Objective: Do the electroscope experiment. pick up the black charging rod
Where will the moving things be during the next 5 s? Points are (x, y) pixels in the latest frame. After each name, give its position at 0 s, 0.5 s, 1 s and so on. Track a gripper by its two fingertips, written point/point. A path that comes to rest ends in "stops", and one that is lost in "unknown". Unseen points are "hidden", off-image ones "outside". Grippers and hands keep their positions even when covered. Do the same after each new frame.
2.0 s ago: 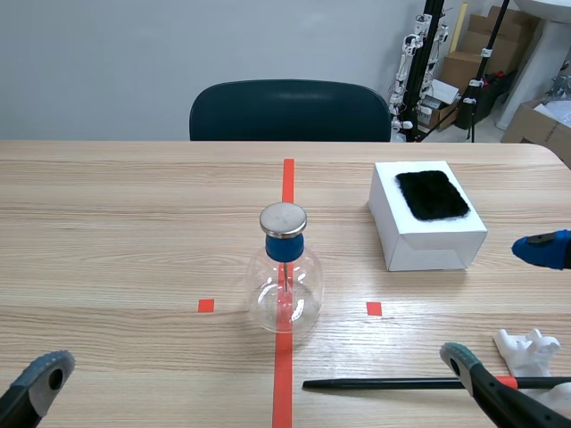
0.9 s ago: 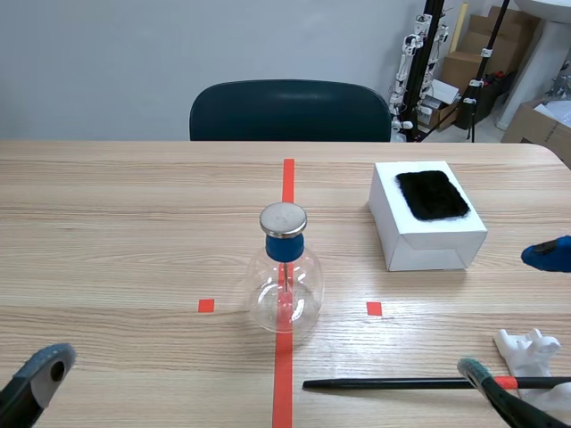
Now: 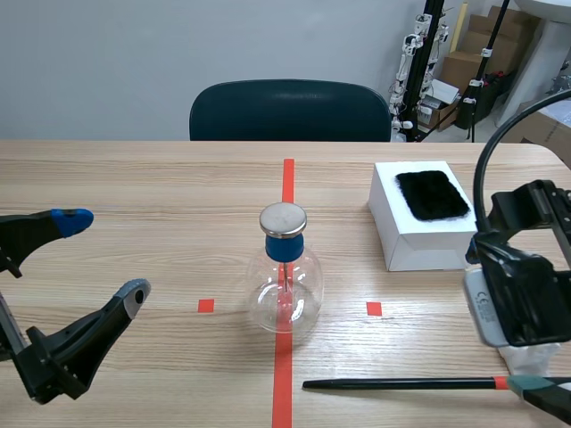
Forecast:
robot's left gripper: (88, 222)/(139, 279) (125, 250)/(163, 316) (125, 251)/(160, 312) (132, 260)/(158, 337) (115, 263)/(143, 337) stops
robot's right gripper: (507, 380)/(473, 267) (514, 387)/(489, 283) (521, 406)/(487, 303) (530, 418)/(480, 321) outside/(474, 347) outside/(476, 345) outside/(483, 357) (517, 425)/(489, 357) (514, 410)/(497, 369) (509, 405)/(497, 374) (503, 395)/(499, 384)

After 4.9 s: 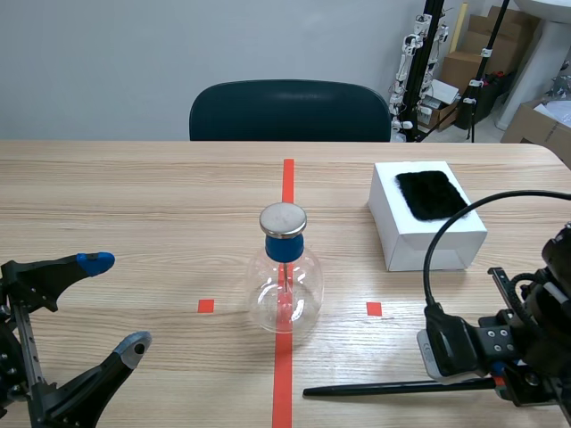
black charging rod with red band: (437, 386) (441, 385) (444, 384) (446, 341) (448, 298) (452, 259) (443, 266) (422, 348) (425, 353) (429, 337) (430, 332)
robot's right gripper: (503, 395)/(499, 384) (503, 394)/(499, 384) (510, 391)/(505, 380) (506, 353)/(502, 342) (509, 301)/(507, 290) (547, 248)/(549, 235) (557, 269)/(563, 255) (537, 343)/(543, 331) (541, 346)/(548, 334) (544, 327)/(552, 316) (547, 325)/(555, 313)

